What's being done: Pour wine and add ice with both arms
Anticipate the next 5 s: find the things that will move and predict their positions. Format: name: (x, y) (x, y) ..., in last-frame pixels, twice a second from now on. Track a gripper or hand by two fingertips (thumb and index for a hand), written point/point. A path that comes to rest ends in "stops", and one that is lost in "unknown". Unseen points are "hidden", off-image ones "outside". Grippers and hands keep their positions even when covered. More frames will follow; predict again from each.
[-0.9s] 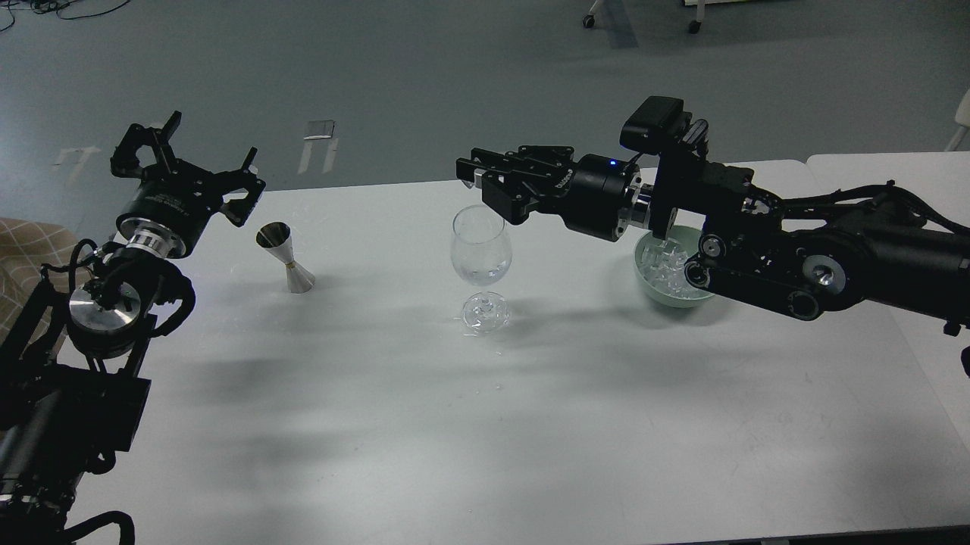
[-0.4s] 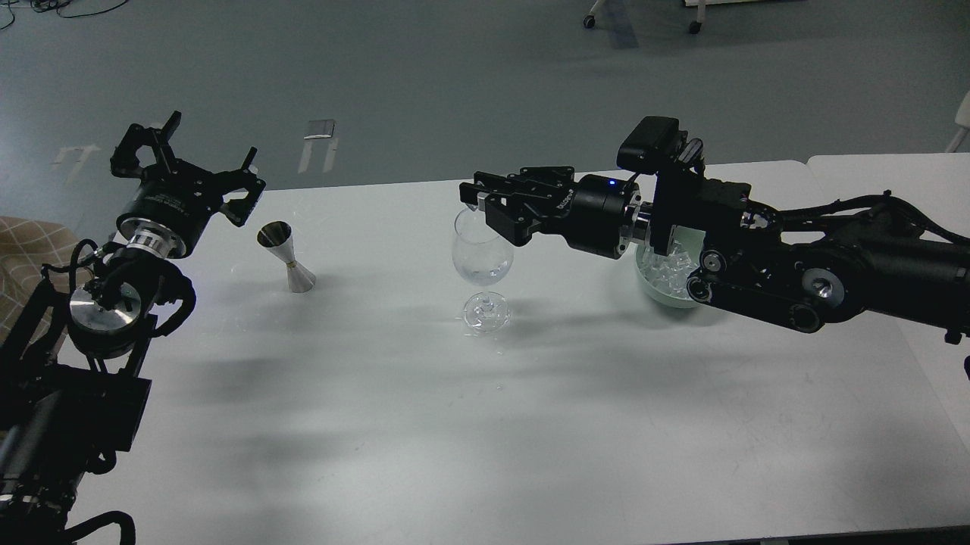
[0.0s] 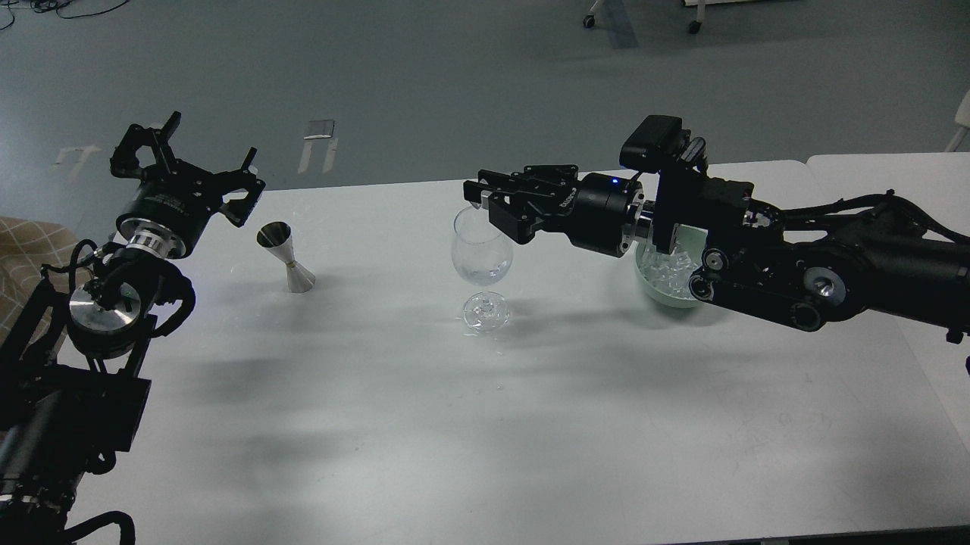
clear ice cube: (479, 203) (482, 272) stops
left robot hand: (253, 150)/(177, 114) (252, 148)/(174, 112) (252, 148)/(174, 112) (263, 139)/(186, 101) (275, 129)/(198, 90) (300, 125)/(227, 80) (317, 122)/(249, 72) (319, 121)/(254, 70) (318, 120)/(252, 68) (317, 120)/(250, 67) (318, 110)/(254, 52)
right robot hand: (490, 198)/(467, 191) (493, 194)/(468, 185) (499, 57)/(473, 34) (549, 50)/(536, 20) (599, 43)/(599, 8) (655, 38)/(696, 11) (662, 34)/(719, 10) (653, 31)/(708, 7) (650, 33)/(704, 9) stops
robot's left gripper: (178, 117)/(248, 149) (176, 115)/(246, 148) (176, 116)/(247, 148) (175, 100)/(248, 133) (186, 86)/(259, 121) (236, 88)/(301, 126) (248, 77)/(310, 121) (254, 72)/(313, 119) (253, 69)/(314, 117) (251, 70)/(312, 117) (251, 50)/(311, 101)
robot's right gripper: (468, 197)/(482, 186) (466, 197)/(494, 175) (474, 35)/(516, 37) outside outside outside/(660, 43) outside/(663, 33) outside/(659, 23) outside/(664, 24) outside/(647, 37) outside/(646, 31)

